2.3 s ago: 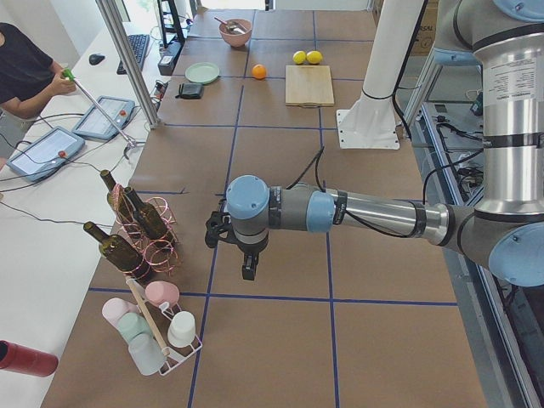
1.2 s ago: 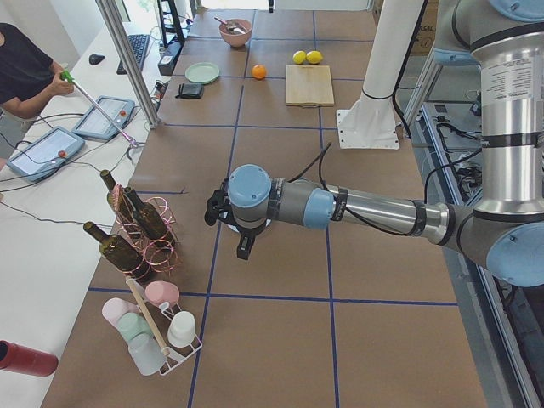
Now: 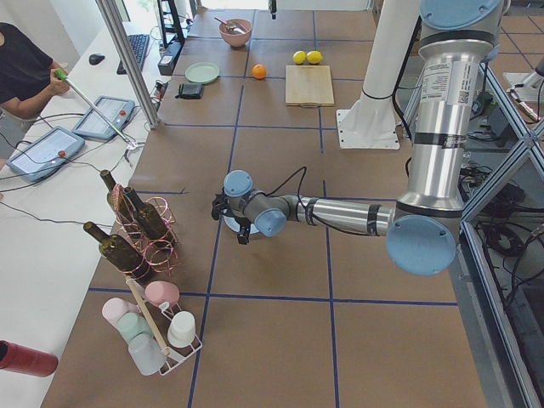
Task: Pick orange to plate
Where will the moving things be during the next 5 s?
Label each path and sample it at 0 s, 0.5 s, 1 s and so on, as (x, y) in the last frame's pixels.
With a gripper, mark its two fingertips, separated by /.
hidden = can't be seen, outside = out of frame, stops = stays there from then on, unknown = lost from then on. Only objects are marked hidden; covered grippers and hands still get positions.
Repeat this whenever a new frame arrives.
pale blue plate: (246, 218) (249, 215) (252, 212) (255, 207) (259, 178) (263, 149) (266, 126) stops
robot's left gripper: (246, 241)/(252, 220) (250, 240)/(255, 223) (251, 231)/(253, 226) (250, 218)/(251, 217) (252, 163)/(252, 162) (267, 134)/(267, 134) (267, 137)/(267, 136) (268, 136)/(267, 126) (268, 138)/(267, 122) stops
robot's right gripper: (274, 19)/(272, 13) (274, 19)/(273, 14) (274, 19)/(273, 14) (275, 19)/(273, 15) (273, 19)/(271, 14) (273, 21)/(271, 17) (271, 26)/(269, 22) (261, 41)/(261, 36) (259, 62)/(260, 54) (261, 70)/(261, 61) (262, 74)/(262, 64)

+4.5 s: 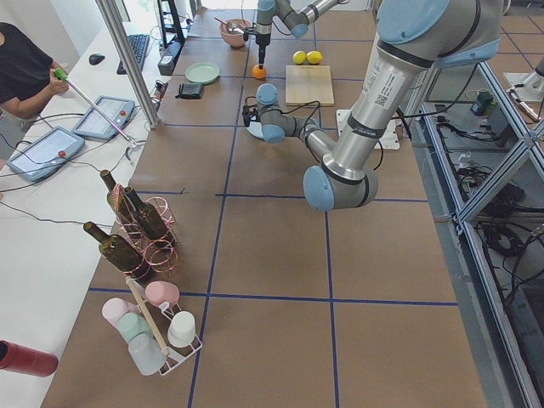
orange: (259, 71) (259, 72) (259, 72) (258, 74) (258, 87) (258, 99) (262, 113) hidden hidden hidden hidden
robot's left gripper: (268, 138)/(267, 121) (268, 139)/(267, 121) (268, 139)/(267, 121) (268, 139)/(267, 121) (268, 127)/(268, 108) (267, 114)/(267, 92) (264, 113)/(264, 90) (263, 116)/(264, 93) (261, 129)/(260, 106) (249, 164)/(253, 142) (223, 221)/(237, 200)
robot's right gripper: (261, 70)/(261, 61) (262, 74)/(262, 64) (262, 76)/(262, 66) (260, 79)/(260, 70) (254, 90)/(256, 83) (259, 110)/(261, 103) (263, 123)/(265, 115) (264, 125)/(266, 118) (264, 113)/(267, 105) (250, 58)/(253, 54) (247, 13)/(247, 8)

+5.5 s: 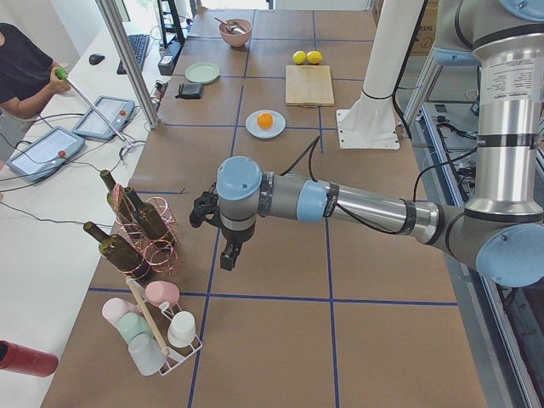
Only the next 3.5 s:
green-handled reacher stick: (95, 110) (95, 114) (93, 117) (92, 119) (89, 123) (90, 121) (94, 116) (98, 111)
robot's left gripper: (230, 265)/(243, 236) (237, 267)/(249, 238) (237, 267)/(249, 238) (239, 268)/(251, 239) (235, 264)/(248, 236) (236, 263)/(250, 235) (239, 265)/(252, 237) (250, 272)/(260, 243)

